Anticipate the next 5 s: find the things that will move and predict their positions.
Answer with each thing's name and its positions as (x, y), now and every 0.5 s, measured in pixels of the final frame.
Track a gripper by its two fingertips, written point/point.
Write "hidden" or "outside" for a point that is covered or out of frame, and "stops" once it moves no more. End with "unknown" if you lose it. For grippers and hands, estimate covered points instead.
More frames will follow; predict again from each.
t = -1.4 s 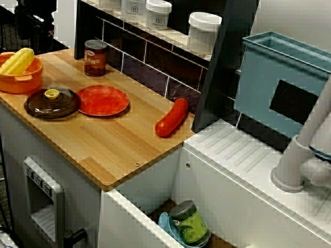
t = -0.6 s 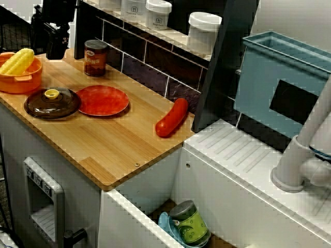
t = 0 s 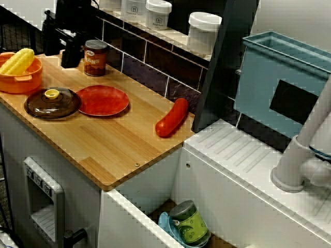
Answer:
red toy sausage: (173, 118) (173, 118) (173, 118) (173, 118) (173, 118) (173, 118) (173, 118) (172, 118) (168, 117) (165, 115) (158, 107)
black robot gripper: (50, 54)/(69, 67) (67, 64)/(89, 77) (83, 74)/(109, 87) (103, 87)/(132, 99) (131, 94)/(160, 106) (152, 103)/(180, 115) (157, 110)/(185, 122) (157, 115)/(184, 127) (153, 115)/(178, 127) (150, 116)/(172, 127) (145, 109)/(164, 119)

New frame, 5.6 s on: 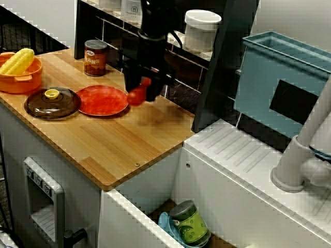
red toy sausage: (144, 88) (124, 71) (99, 59) (76, 43) (56, 35) (41, 26) (29, 25) (24, 33) (19, 41) (23, 47) (27, 53)
black robot gripper: (131, 91)/(151, 100) (109, 74)/(128, 82) (83, 59)/(103, 67) (62, 45)/(79, 53) (41, 35)/(57, 42) (26, 27)/(41, 35) (14, 28)/(29, 35) (9, 35)/(25, 43) (5, 43)/(20, 51) (4, 46)/(22, 55) (3, 49)/(24, 58)

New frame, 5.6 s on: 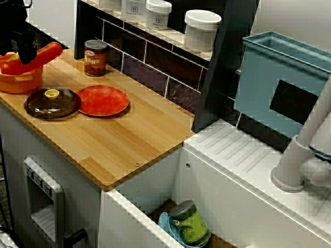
black robot gripper: (3, 53)/(26, 63) (12, 50)/(35, 60) (22, 48)/(44, 57) (27, 51)/(48, 61) (29, 58)/(48, 70) (30, 65)/(49, 78) (30, 71)/(49, 85) (32, 76)/(51, 89) (35, 79)/(55, 92) (39, 84)/(59, 97) (43, 89)/(61, 100)

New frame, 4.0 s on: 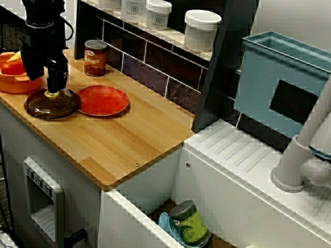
dark transparent lid with yellow knob: (53, 103) (53, 103) (52, 103) (51, 102) (50, 97) (62, 92) (80, 97) (94, 114) (104, 127) (114, 140) (117, 144)
black robot gripper: (35, 79)/(55, 92) (39, 84)/(59, 97) (43, 89)/(61, 100) (46, 91)/(58, 98) (46, 86)/(58, 93) (58, 81)/(70, 88) (77, 85)/(88, 92) (91, 103)/(102, 110) (102, 116)/(113, 124) (111, 128)/(123, 137) (113, 130)/(128, 142)

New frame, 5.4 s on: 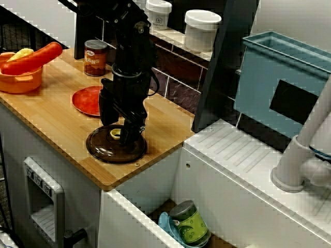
dark transparent lid with yellow knob: (117, 144) (117, 144) (117, 144) (117, 144) (117, 144) (117, 144) (117, 144) (117, 144) (117, 144) (118, 144) (127, 149)
black robot gripper: (108, 125)/(127, 143) (90, 99)/(110, 114) (73, 85)/(94, 98) (63, 90)/(83, 105) (59, 98)/(78, 113) (63, 101)/(79, 116) (70, 111)/(78, 118) (73, 117)/(78, 121) (77, 122)/(82, 126) (86, 128)/(91, 132) (97, 133)/(102, 137)

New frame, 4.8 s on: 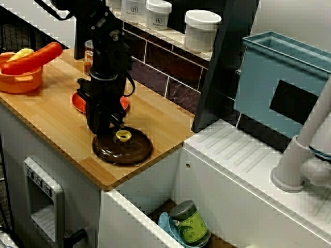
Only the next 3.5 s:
dark transparent lid with yellow knob: (123, 146) (132, 154) (142, 163) (172, 205) (189, 231) stops
black robot gripper: (94, 130)/(99, 134) (102, 137)/(107, 142) (110, 145)/(115, 150) (117, 148)/(122, 153) (117, 146)/(123, 150) (108, 133)/(113, 138) (92, 111)/(97, 115) (78, 93)/(83, 96)

